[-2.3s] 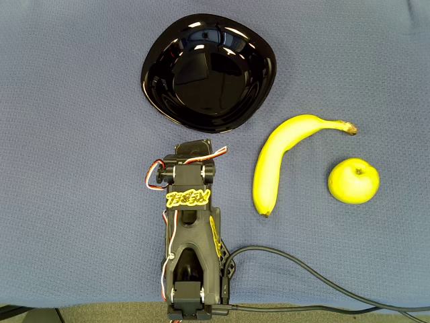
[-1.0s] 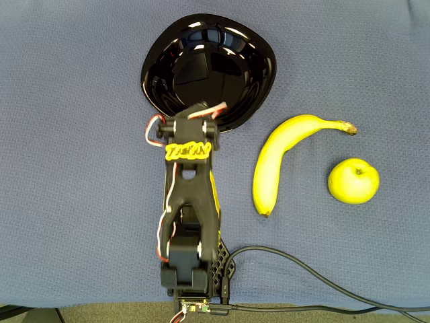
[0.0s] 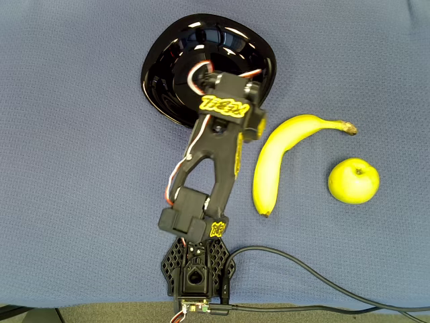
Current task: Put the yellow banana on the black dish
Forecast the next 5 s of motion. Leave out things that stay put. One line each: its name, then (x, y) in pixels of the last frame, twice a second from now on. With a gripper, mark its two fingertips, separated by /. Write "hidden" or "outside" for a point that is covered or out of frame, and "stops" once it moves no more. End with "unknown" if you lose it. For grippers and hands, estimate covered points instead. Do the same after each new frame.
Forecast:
yellow banana: (283, 149) (283, 149) (283, 149) (283, 149) (283, 149) (283, 149) (283, 149) (283, 150) (279, 147) (264, 138) (244, 125)
black robot gripper: (220, 122)/(236, 131) (253, 124)/(277, 142) (265, 131)/(291, 153) (267, 134)/(293, 153) (268, 136)/(295, 153) (269, 138)/(294, 153) (268, 139)/(291, 152) (268, 140)/(288, 152) (262, 137)/(283, 149) (246, 129)/(268, 138) (225, 120)/(248, 123)

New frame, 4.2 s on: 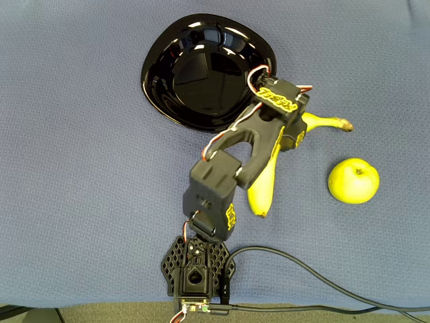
yellow banana: (276, 146) (256, 133) (235, 120) (215, 106) (200, 90) (188, 75) (189, 67) (192, 68) (195, 73) (197, 75) (199, 75)
black robot gripper: (259, 135)/(280, 147) (238, 126)/(260, 132) (216, 116)/(240, 117) (195, 106)/(220, 102) (183, 89)/(208, 87) (173, 73)/(198, 72) (174, 65)/(199, 64) (177, 65)/(201, 65) (179, 67)/(204, 67) (181, 68)/(211, 69) (180, 67)/(212, 68)

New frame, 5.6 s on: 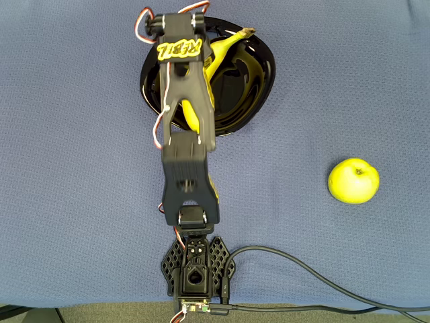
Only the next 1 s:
black robot gripper: (176, 64)/(206, 67) (179, 112)/(204, 113) (189, 167)/(202, 167)

